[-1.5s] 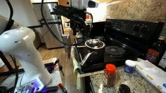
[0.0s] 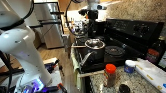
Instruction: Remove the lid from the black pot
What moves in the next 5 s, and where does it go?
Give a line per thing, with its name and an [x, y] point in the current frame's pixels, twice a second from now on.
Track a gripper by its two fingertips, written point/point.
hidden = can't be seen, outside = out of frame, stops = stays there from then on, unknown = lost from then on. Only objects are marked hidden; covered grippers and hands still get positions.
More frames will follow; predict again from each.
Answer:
glass pot lid with metal rim: [95, 44] [95, 44] [95, 44] [95, 44] [95, 43] [93, 37] [89, 38] [90, 38] [89, 38] [88, 38] [87, 40]
gripper: [94, 35]/[91, 33] [97, 40]/[93, 37] [96, 42]/[94, 39] [95, 42]/[94, 41] [95, 41]/[94, 40] [94, 34]/[93, 34] [89, 35]/[87, 35] [90, 36]/[88, 36] [90, 31]/[89, 31] [89, 35]/[88, 35] [89, 38]/[87, 38]

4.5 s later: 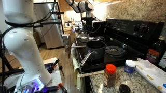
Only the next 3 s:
glass pot lid with metal rim: [88, 38] [87, 41] [91, 44] [91, 44] stops
gripper: [89, 36]/[87, 36] [89, 38]/[87, 38] [91, 42]/[90, 42] [92, 43]/[90, 43] [94, 40]/[88, 40] [94, 29]/[86, 29] [90, 29]/[85, 28]

